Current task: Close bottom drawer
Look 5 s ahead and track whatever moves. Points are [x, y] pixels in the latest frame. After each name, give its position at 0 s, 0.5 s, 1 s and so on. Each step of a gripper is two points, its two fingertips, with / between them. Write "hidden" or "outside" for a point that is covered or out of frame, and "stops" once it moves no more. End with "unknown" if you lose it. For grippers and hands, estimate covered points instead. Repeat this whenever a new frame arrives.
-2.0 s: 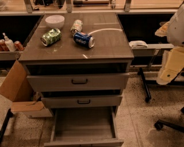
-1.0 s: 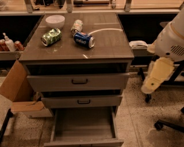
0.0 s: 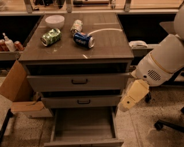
robot gripper with yellow fingers: [122, 110]/[132, 74] [117, 118]/[126, 83] [111, 126]/[121, 93] [107, 132]/[117, 100] [108, 132]/[117, 101] [110, 136]/[114, 108] [110, 144]/[112, 117] [109, 143]/[110, 119] [107, 143]/[107, 125] [106, 140]/[105, 132] [106, 139]/[105, 137]

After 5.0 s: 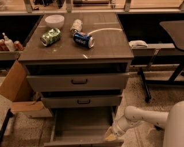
gray drawer with black handle: [84, 127] [84, 127] [84, 127] [84, 127] [84, 127] [84, 127] [84, 127] [84, 125] [84, 121] [84, 121] [84, 119]
robot gripper with yellow fingers: [106, 139]/[105, 137] [105, 141]/[104, 139] [105, 143]/[104, 141] [104, 146]/[103, 144] [104, 146]/[103, 146] [104, 146]/[103, 146] [102, 146]/[101, 146] [101, 146]/[100, 146] [100, 146]/[99, 145] [100, 145]/[99, 144] [99, 142]/[98, 140]

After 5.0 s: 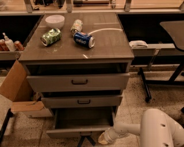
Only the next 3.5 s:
gray drawer with black handle: [84, 119] [84, 117] [84, 116] [84, 114] [84, 112] [84, 110] [84, 107] [84, 107]
robot gripper with yellow fingers: [99, 142]/[98, 140] [98, 138]/[98, 136] [98, 134]/[97, 132] [97, 131]/[97, 129] [96, 128]/[96, 126] [95, 124]/[95, 122] [94, 119]/[93, 117] [94, 120]/[93, 118]

